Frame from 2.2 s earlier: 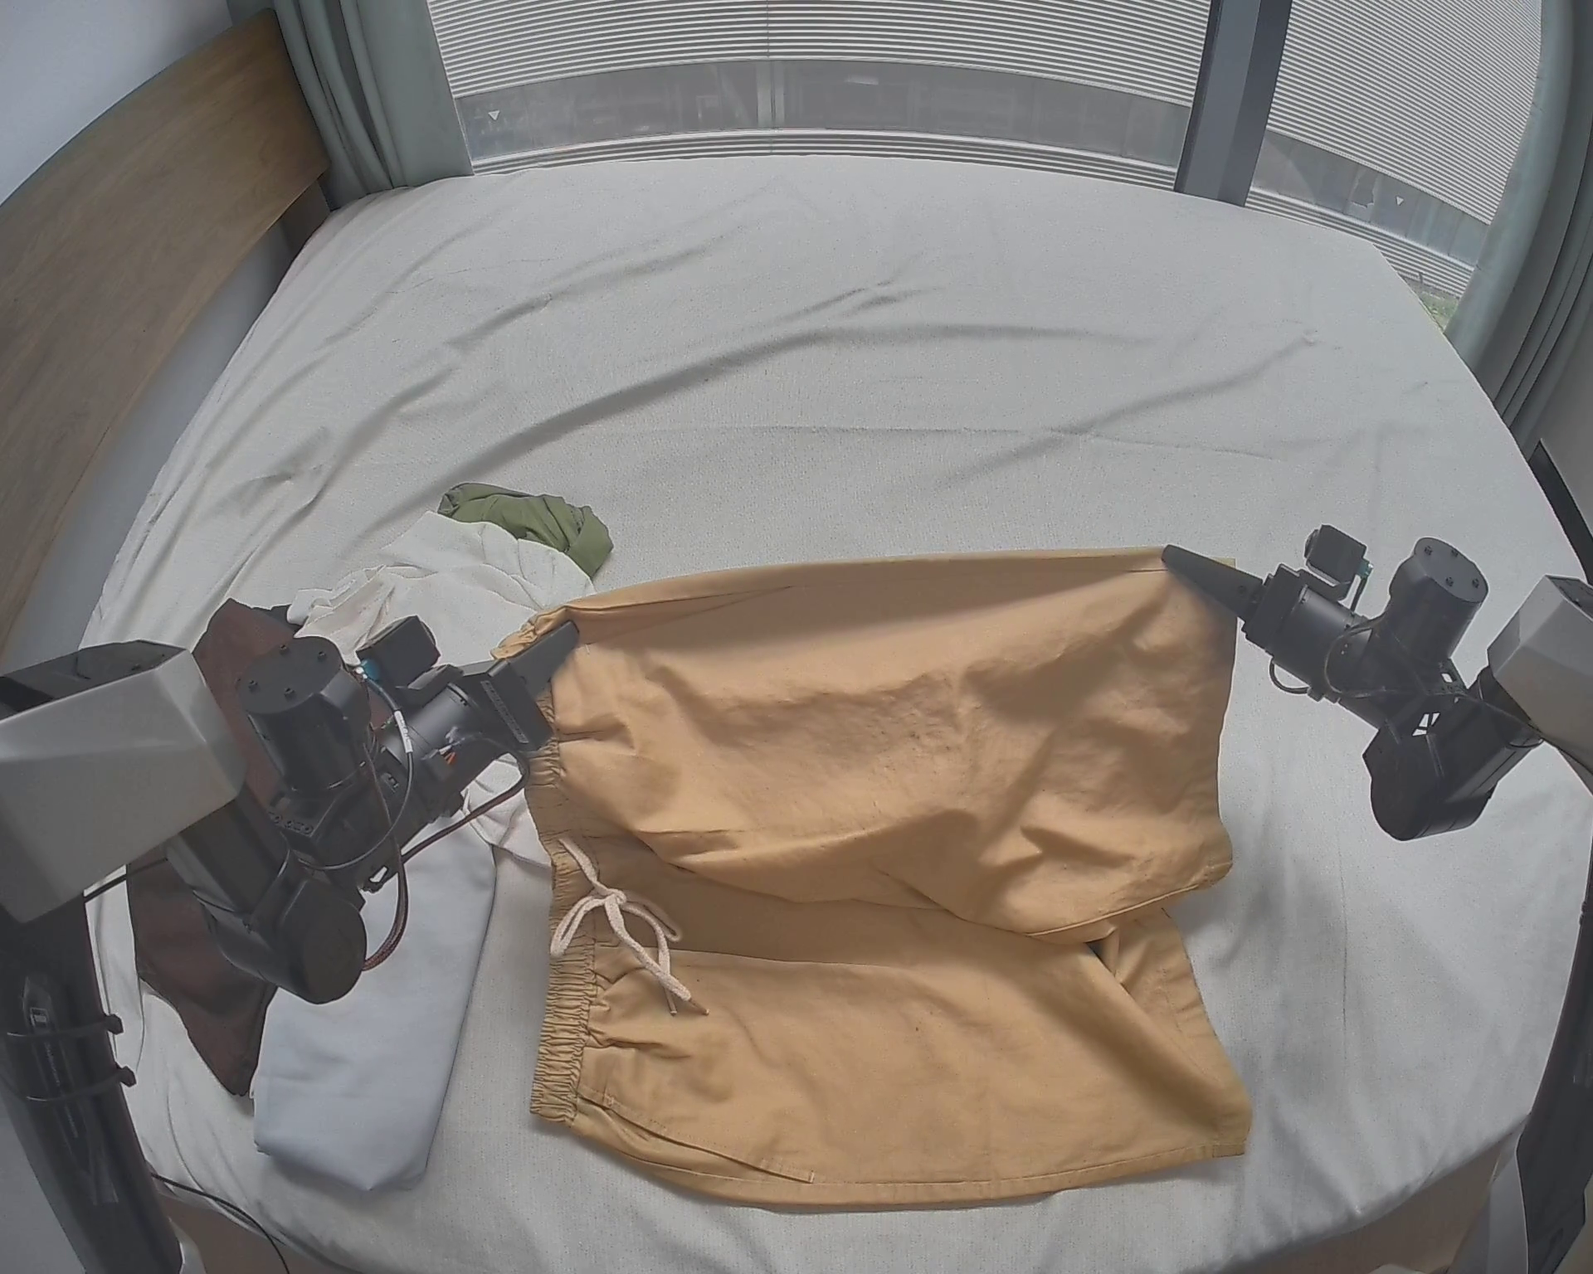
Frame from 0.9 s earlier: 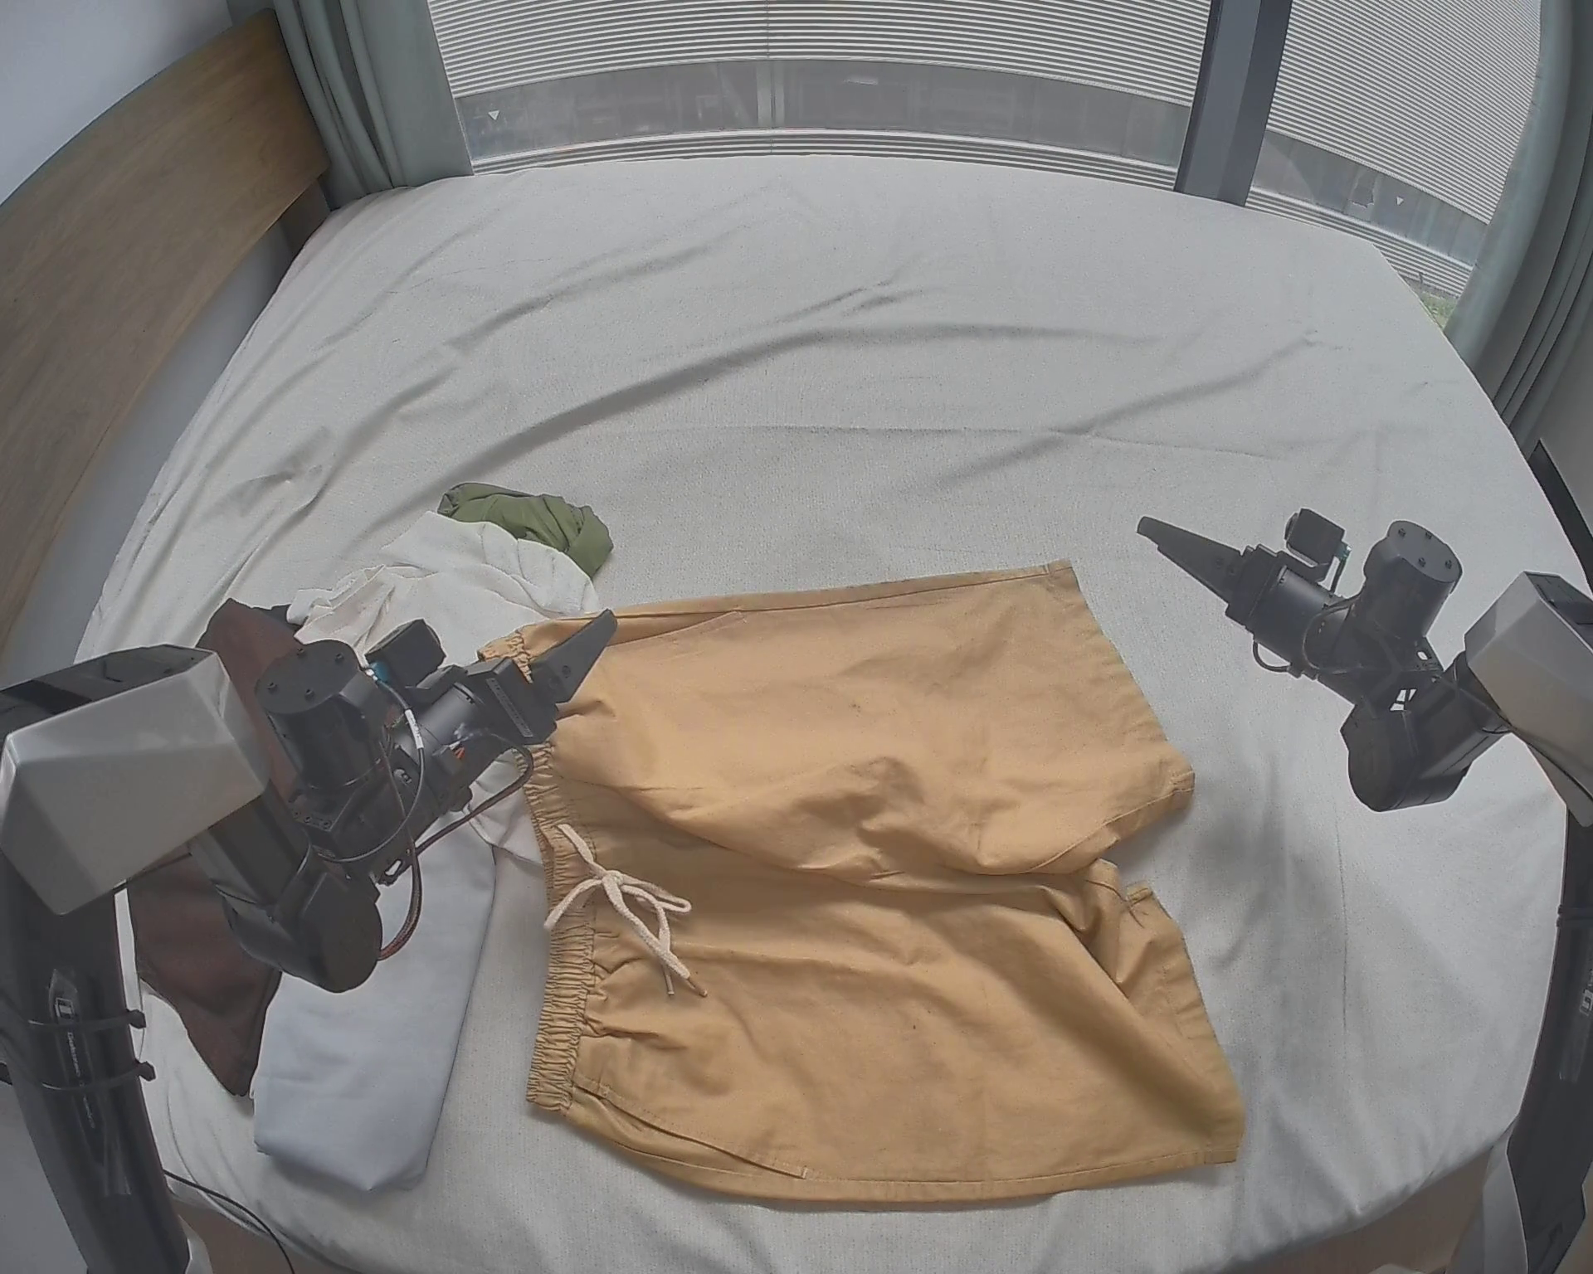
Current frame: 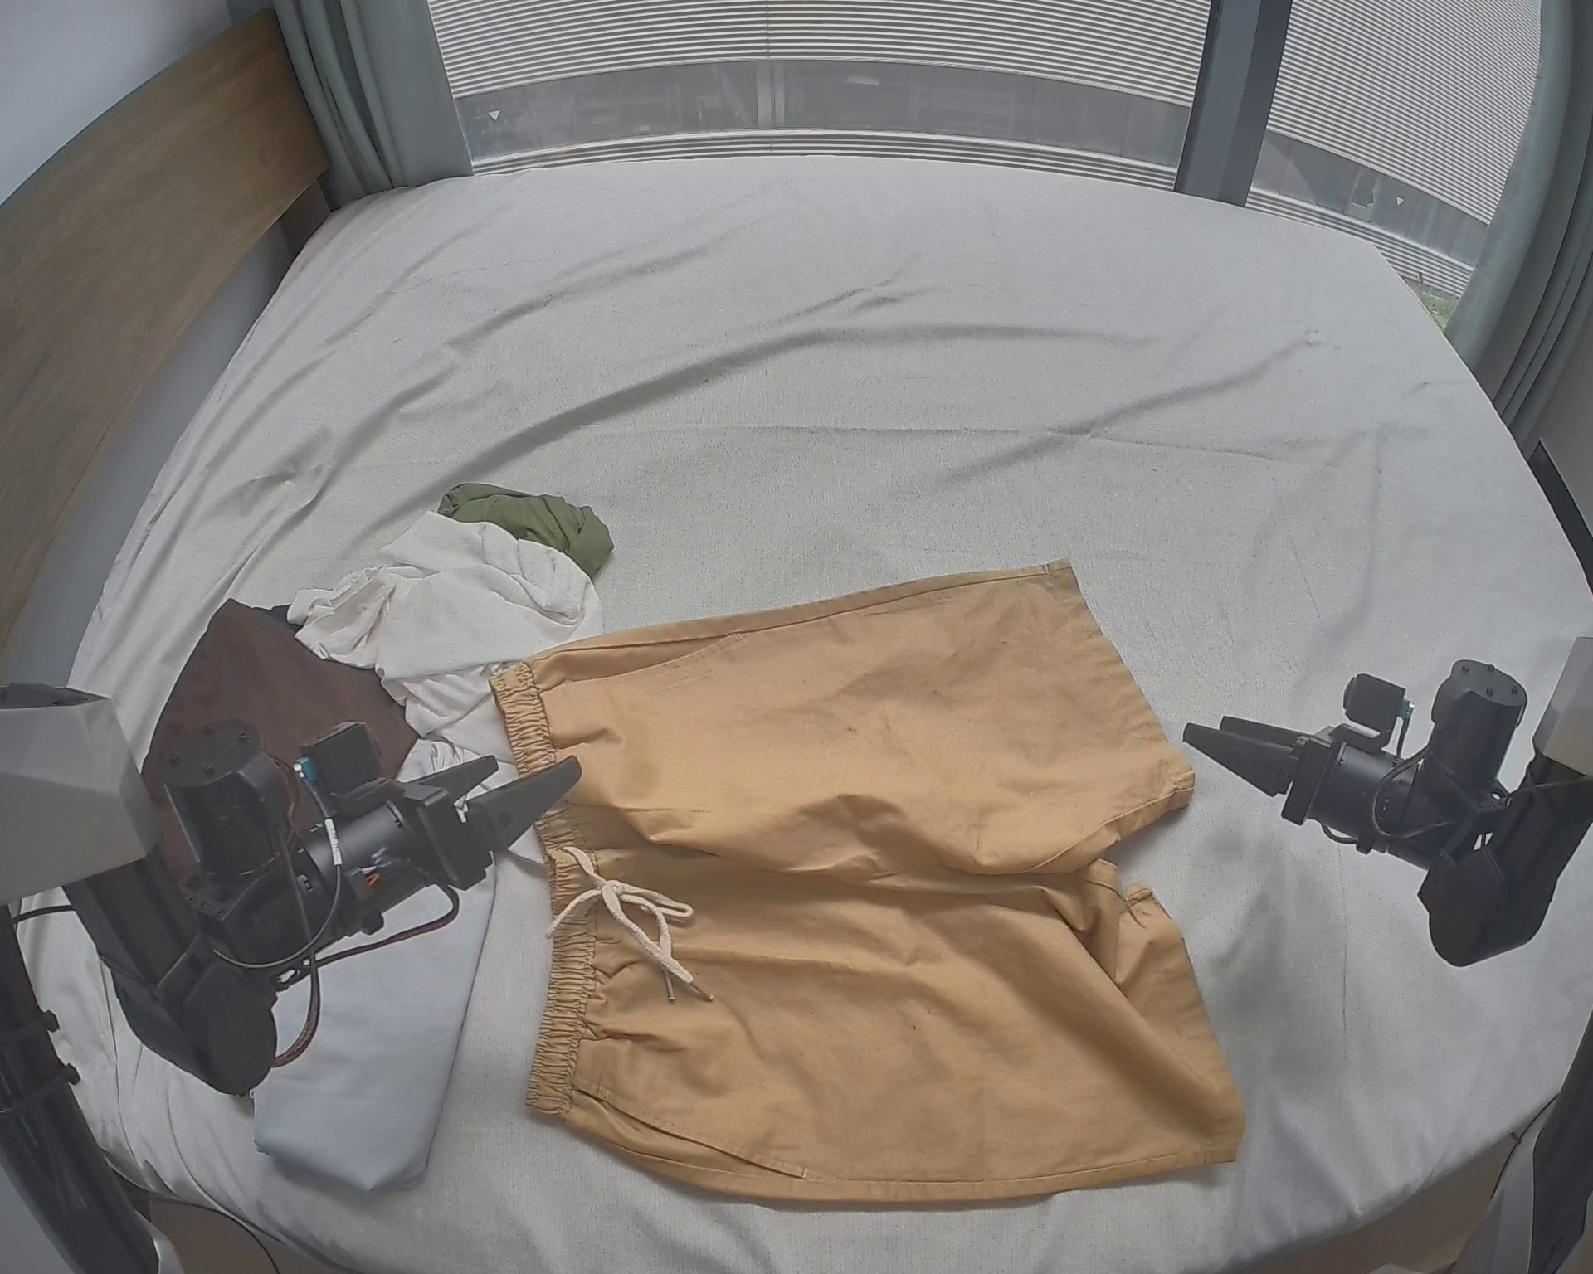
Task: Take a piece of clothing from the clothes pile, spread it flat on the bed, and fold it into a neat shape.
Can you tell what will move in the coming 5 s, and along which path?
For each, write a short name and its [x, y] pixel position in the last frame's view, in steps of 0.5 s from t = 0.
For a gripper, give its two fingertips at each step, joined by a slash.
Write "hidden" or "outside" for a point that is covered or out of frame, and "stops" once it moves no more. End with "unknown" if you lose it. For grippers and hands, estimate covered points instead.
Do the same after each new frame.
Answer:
robot's left gripper: [487, 761]/[565, 768] [475, 769]/[553, 789] [493, 792]/[572, 816] [503, 798]/[582, 823] [505, 798]/[584, 824] [507, 804]/[586, 830] [508, 812]/[587, 838] [509, 847]/[590, 878] [508, 898]/[587, 933] [497, 970]/[578, 1018] [507, 1016]/[586, 1056]
robot's right gripper: [1191, 730]/[1228, 722] [1170, 802]/[1209, 793] [1147, 874]/[1191, 855] [1128, 905]/[1169, 886] [1137, 909]/[1139, 908] [1179, 878]/[1181, 877] [1209, 841]/[1211, 841] [1220, 826]/[1222, 826] [1202, 817]/[1244, 801] stops

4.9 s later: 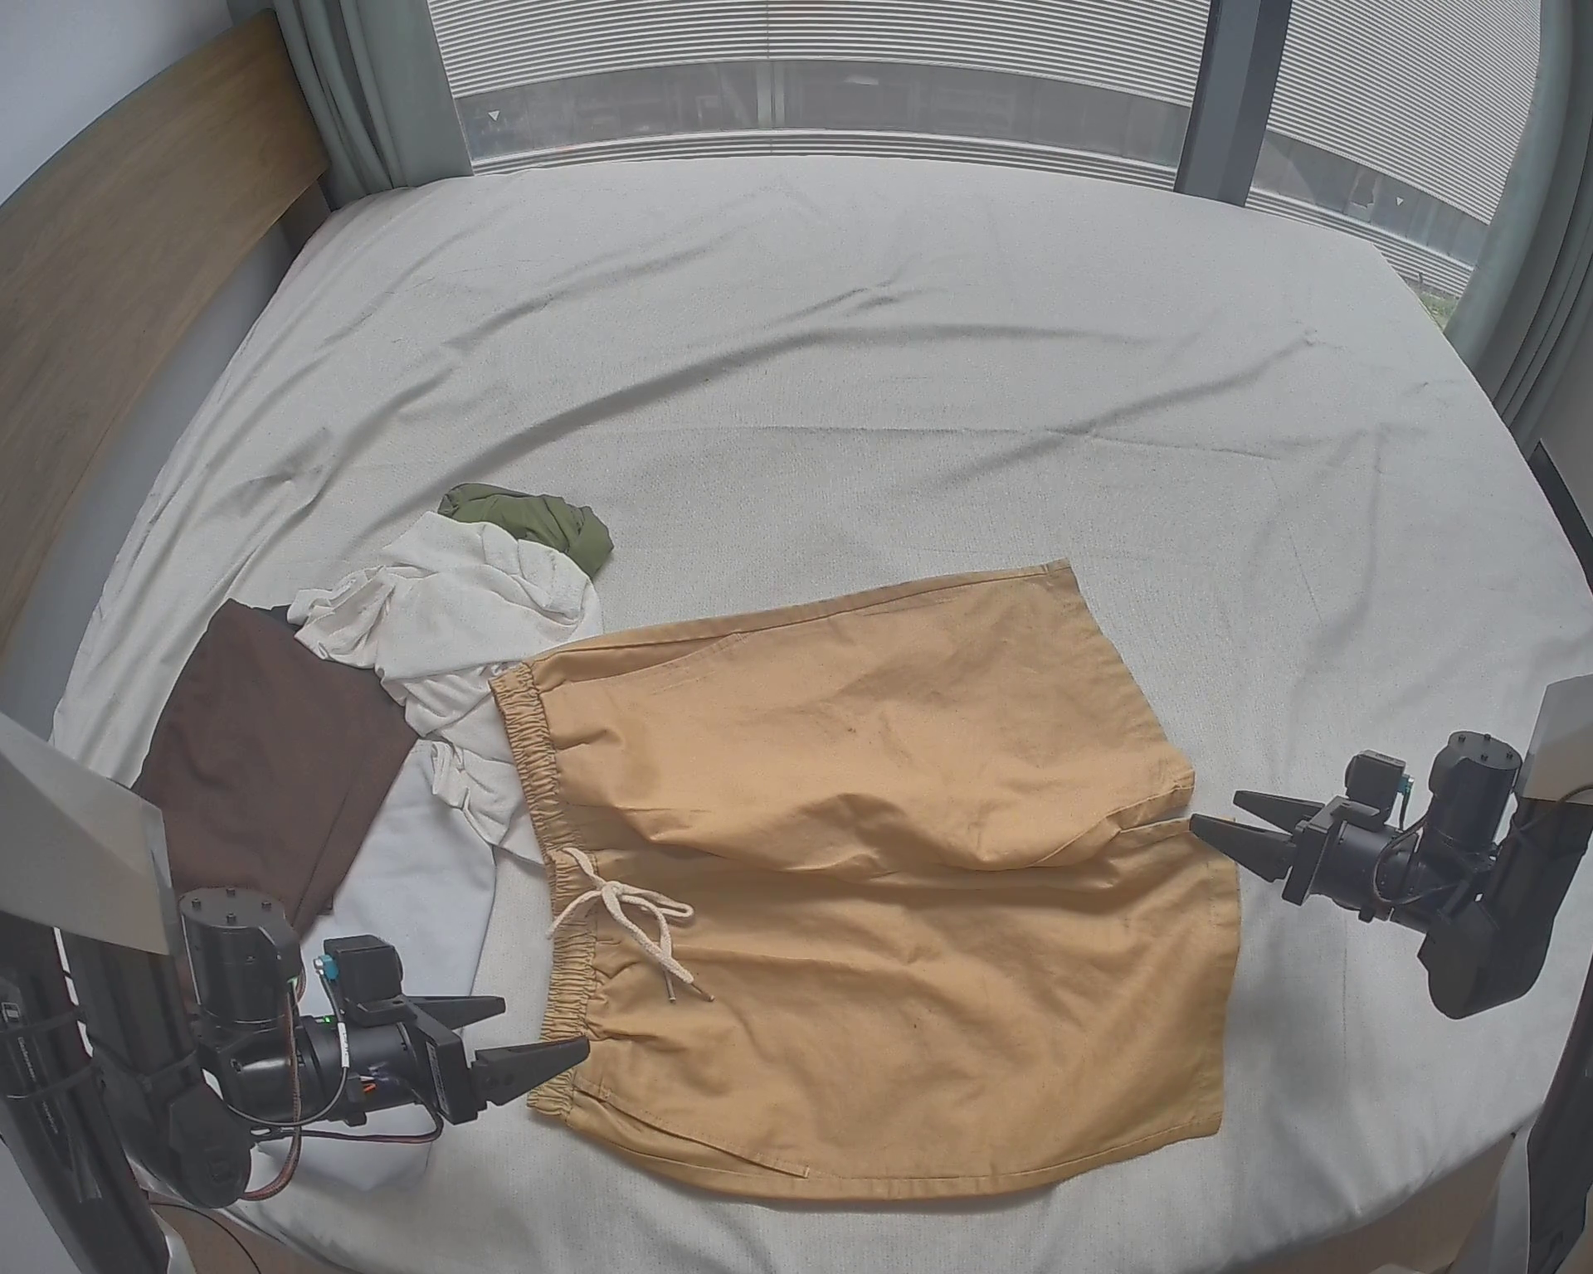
robot's left gripper: [504, 1007]/[584, 1048] [518, 1057]/[596, 1091] [534, 1082]/[601, 1111] [559, 1094]/[564, 1096] [562, 1095]/[568, 1098] [563, 1095]/[568, 1098] [563, 1095]/[568, 1098] [563, 1096]/[568, 1099] [564, 1099]/[570, 1102] [562, 1115]/[567, 1117] [546, 1138]/[551, 1140]
robot's right gripper: [1197, 814]/[1241, 791] [1191, 819]/[1235, 794] [1189, 821]/[1234, 796] [1188, 846]/[1234, 819] [1186, 959]/[1235, 920] [1190, 1050]/[1241, 1003] [1190, 1118]/[1239, 1075] [1165, 1147]/[1213, 1101] [1187, 1131]/[1189, 1128] [1185, 1149]/[1188, 1146] [1189, 1158]/[1192, 1154]

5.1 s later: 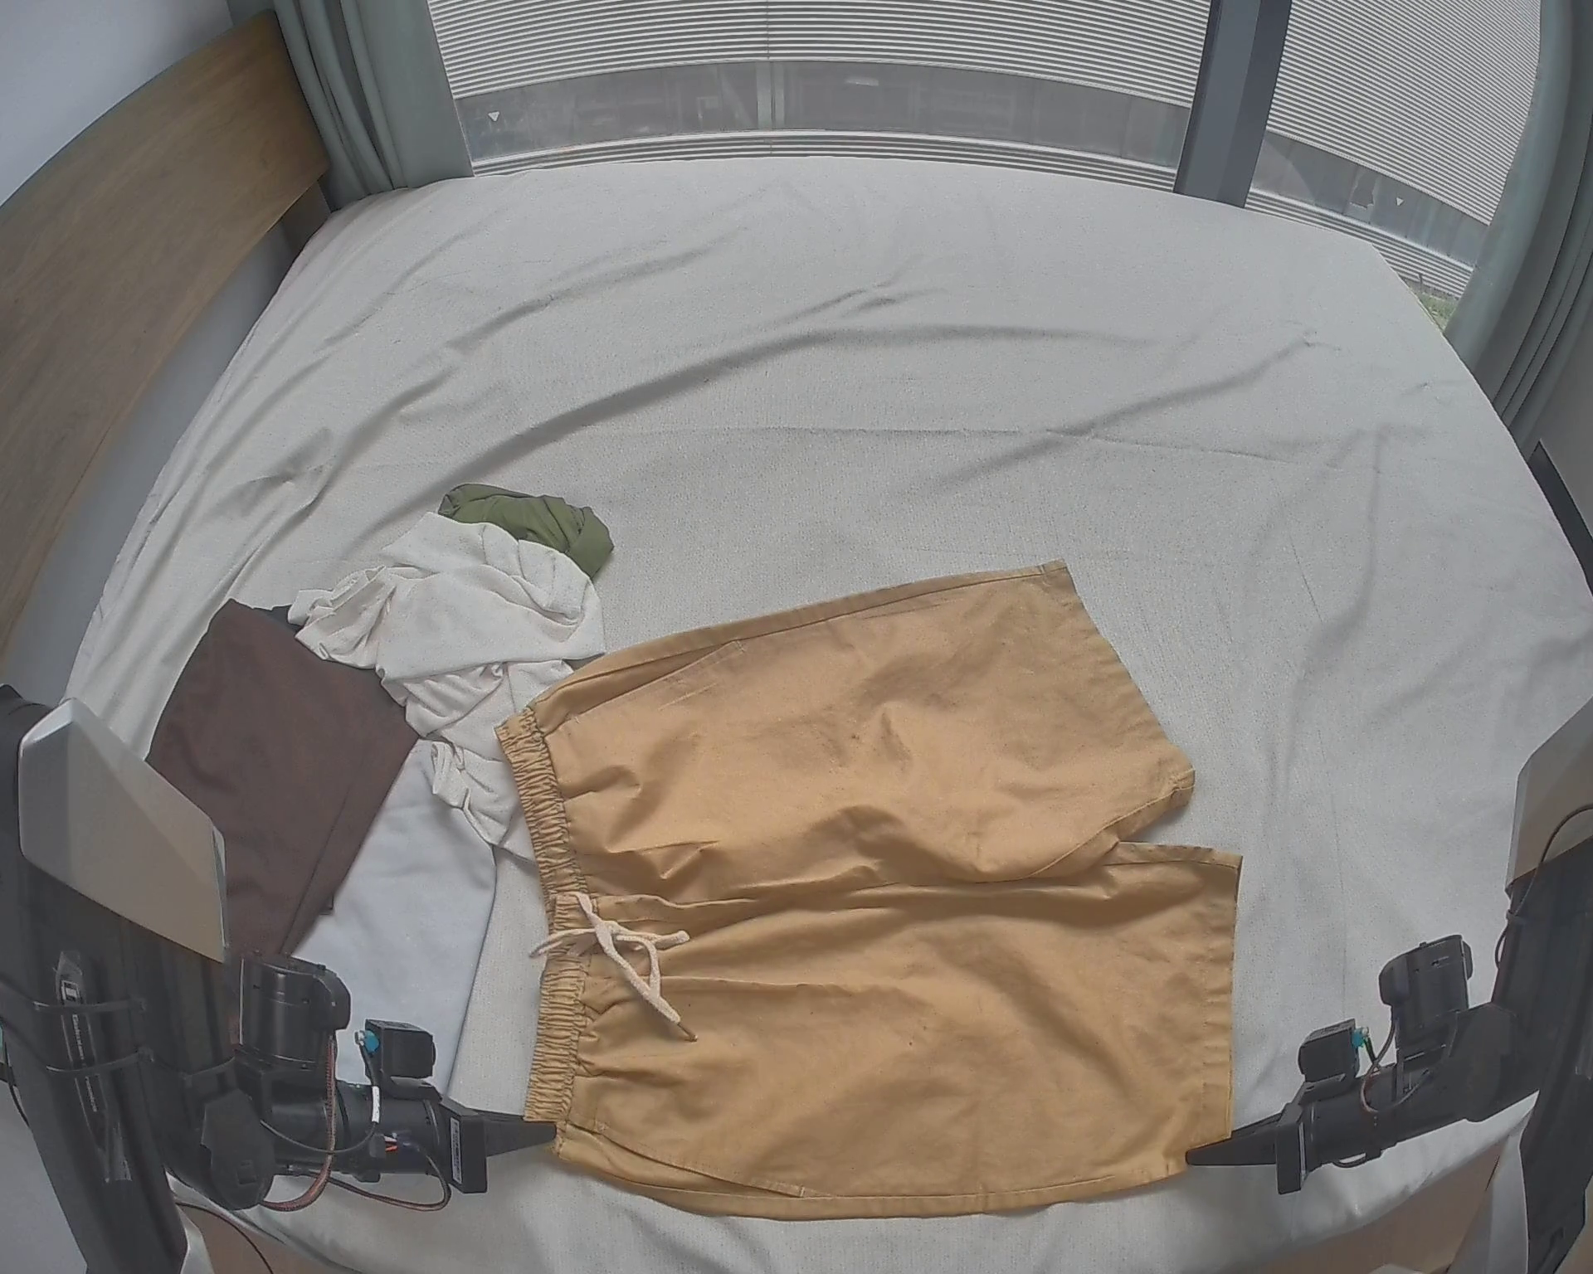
tan drawstring shorts: [881, 913] [886, 889] [885, 863] [885, 836] [891, 808] [896, 780] [895, 766] [891, 761] [894, 752] [897, 742] [897, 736]
robot's left gripper: [546, 1122]/[552, 1125] [552, 1064]/[558, 1067] [557, 1014]/[562, 1015] [551, 944]/[555, 944] [533, 915]/[537, 915] [536, 886]/[539, 886] [533, 863]/[537, 862] [533, 845]/[537, 844] [530, 840]/[534, 839] [528, 829]/[532, 827] [522, 814]/[526, 812]
robot's right gripper: [1192, 1148]/[1195, 1145] [1211, 1055]/[1213, 1051] [1217, 972]/[1220, 969] [1210, 925]/[1212, 922] [1234, 818]/[1236, 816] [1241, 678]/[1242, 677] [1209, 612]/[1210, 612] [1183, 575]/[1185, 575] [1201, 550]/[1203, 550] [1192, 521]/[1194, 522] [1172, 509]/[1174, 509]

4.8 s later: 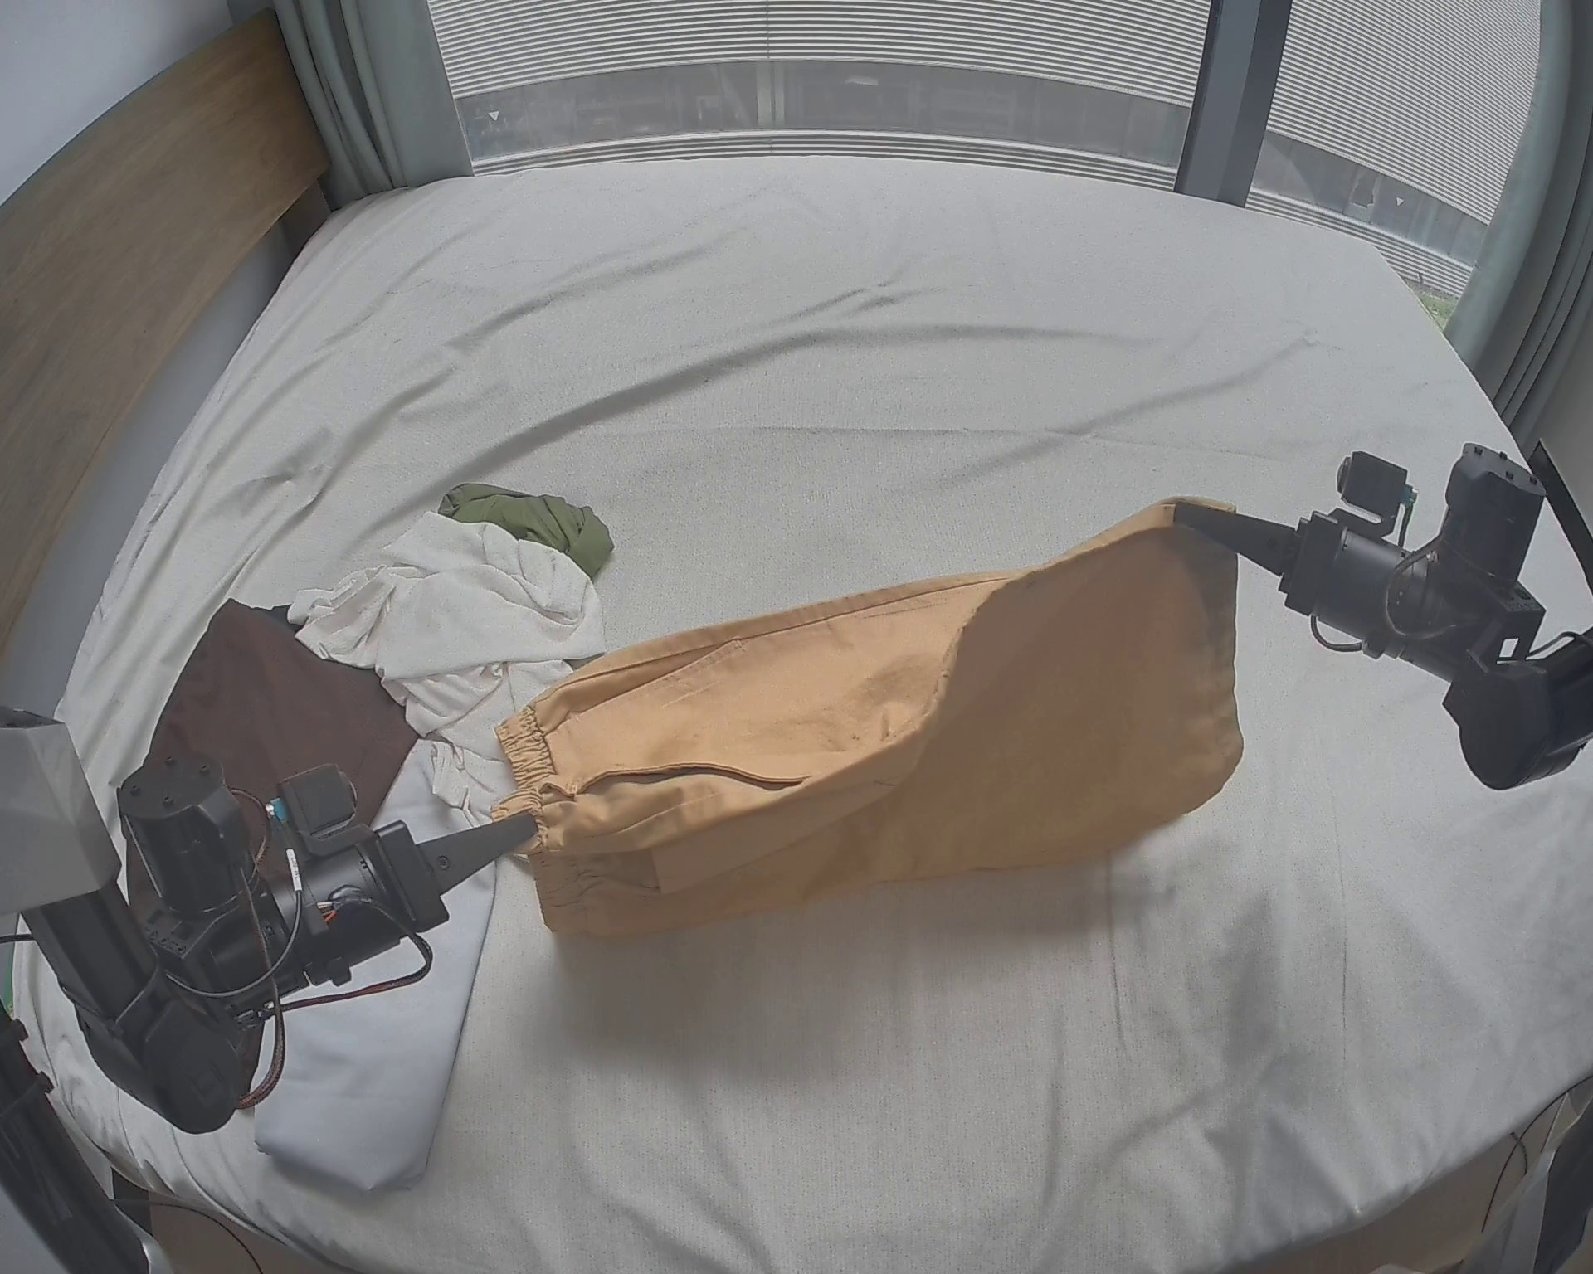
tan drawstring shorts: [899, 736] [894, 734] [886, 732] [881, 737] [877, 743] [866, 751] [849, 759] stops
robot's left gripper: [525, 822]/[528, 821] [517, 785]/[521, 782] [508, 757]/[512, 754] [503, 743]/[507, 740] [511, 746]/[515, 742] [480, 746]/[528, 707] [461, 710]/[517, 655] [472, 732]/[528, 694] [477, 795]/[556, 813] [490, 836]/[571, 875] [492, 842]/[573, 880]
robot's right gripper: [1180, 500]/[1181, 500] [1156, 509]/[1158, 509] [1113, 495]/[1116, 496] [1082, 517]/[1085, 517] [1076, 524]/[1079, 524] [1056, 515]/[1099, 521] [1073, 545]/[1128, 555] [1125, 606]/[1174, 604] [1132, 734]/[1181, 734] [1117, 826]/[1171, 824] [1103, 850]/[1159, 847]

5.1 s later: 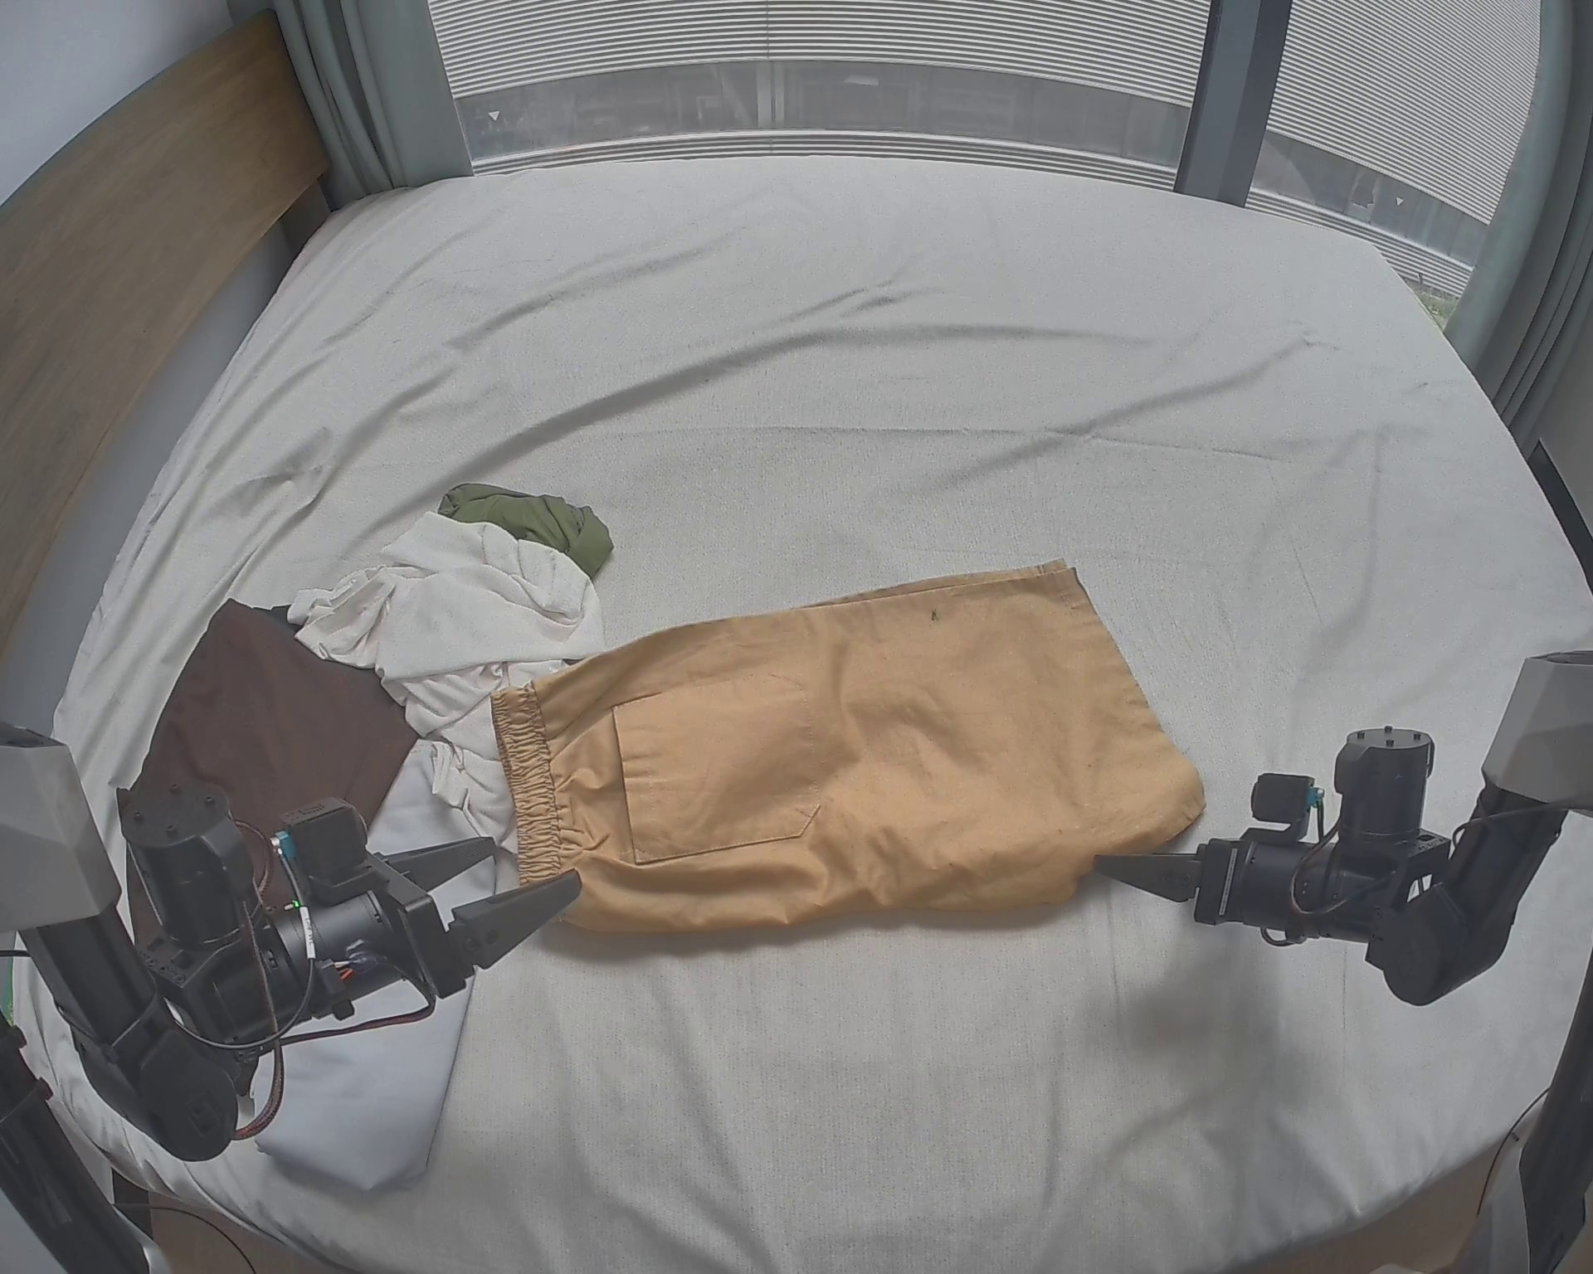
tan drawstring shorts: [849, 759] [849, 759] [849, 759] [852, 764] [858, 772] [882, 798] [933, 853] [979, 901] [993, 918] stops
robot's right gripper: [1097, 855]/[1155, 852] [1054, 837]/[1115, 836] [1006, 818]/[1068, 824] [979, 805]/[1042, 813] [1007, 826]/[1013, 827] [1039, 856]/[1045, 855] [1104, 928]/[1111, 926] [1154, 991]/[1161, 989] [1159, 1010]/[1166, 1007] [1189, 962]/[1269, 950] [1289, 859]/[1361, 862]

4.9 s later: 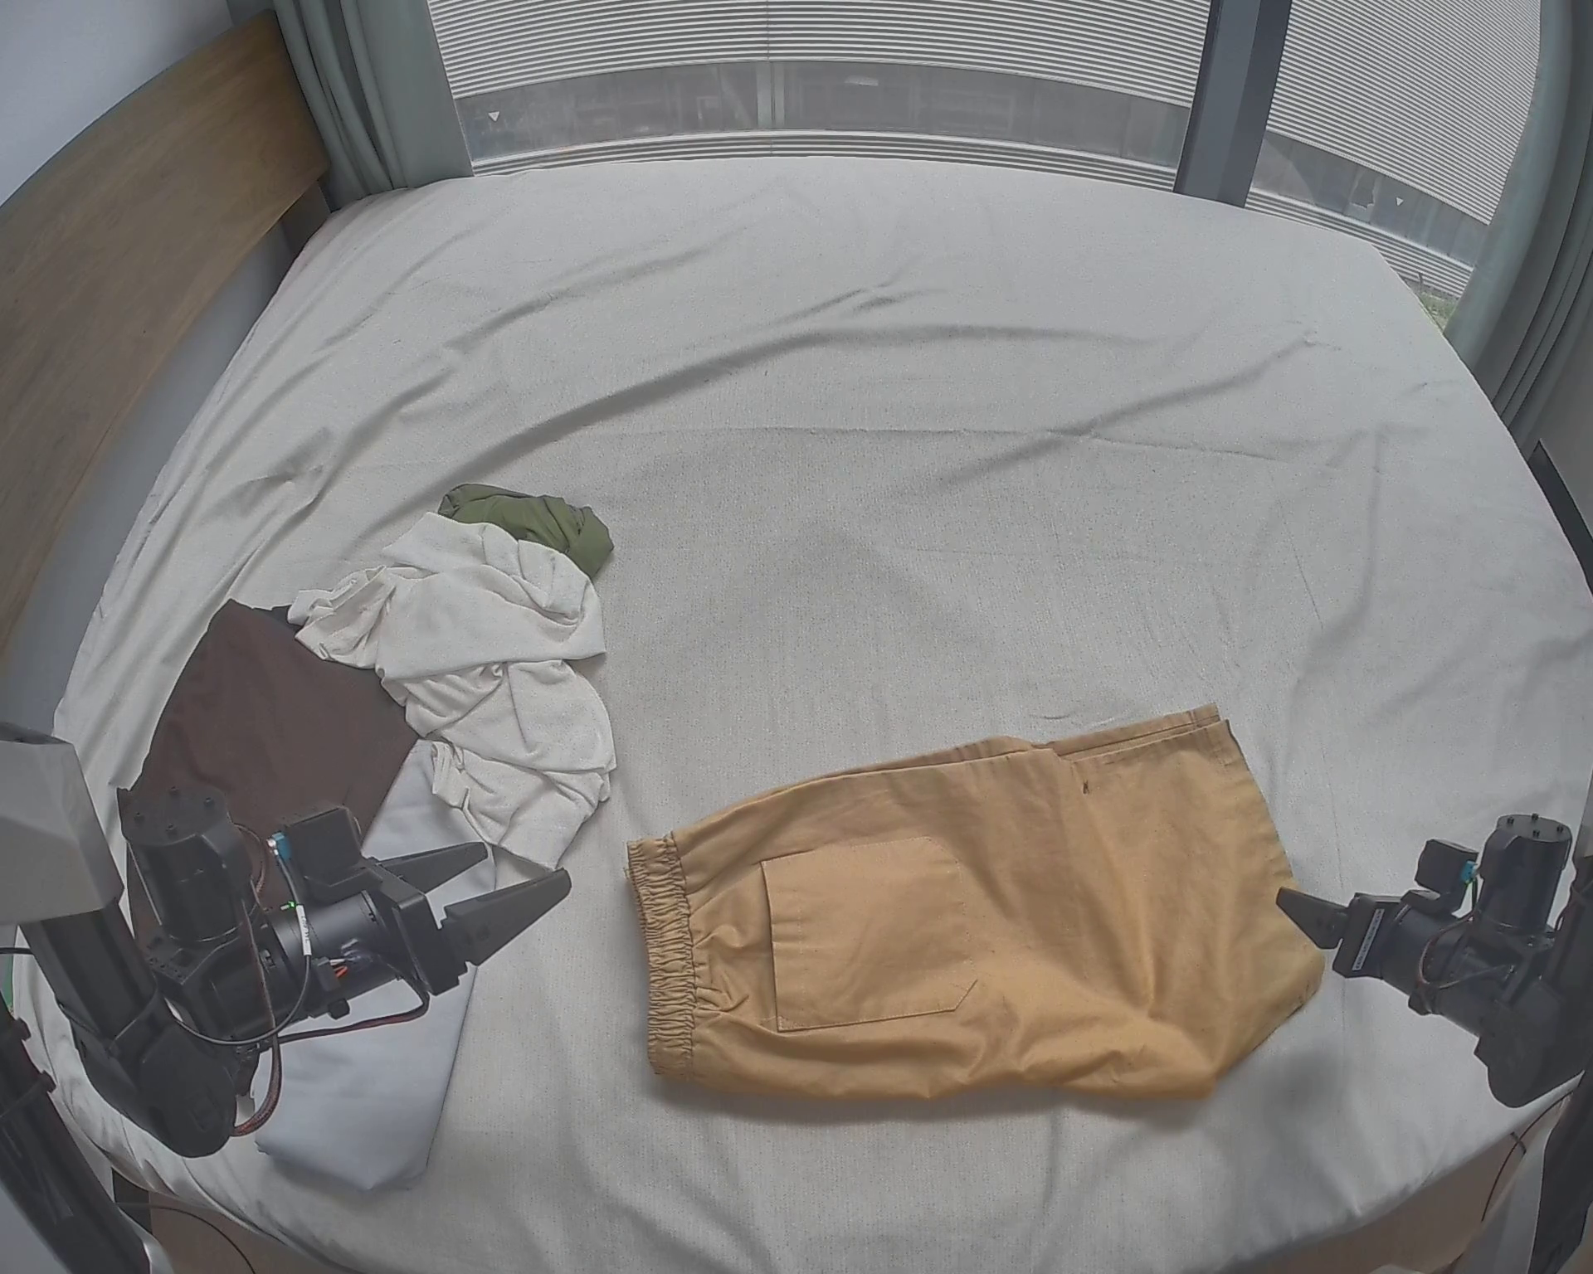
tan drawstring shorts: [991, 918] [991, 918] [991, 918] [991, 918] [991, 918] [991, 918] [979, 917] [948, 916] [907, 914] [867, 912] [829, 908]
robot's left gripper: [485, 850]/[564, 882] [531, 902]/[608, 928] [582, 966]/[661, 989] [615, 979]/[694, 994] [663, 987]/[743, 990] [701, 972]/[778, 958] [718, 939]/[728, 937] [664, 915]/[674, 911] [616, 901]/[626, 898] [569, 886]/[578, 883] [523, 867]/[531, 863]
robot's right gripper: [1287, 881]/[1360, 885] [1232, 771]/[1304, 763] [1186, 762]/[1259, 746] [1182, 766]/[1255, 750] [1163, 786]/[1237, 767] [1139, 816]/[1214, 793] [1135, 826]/[1211, 803] [1130, 842]/[1205, 819] stops

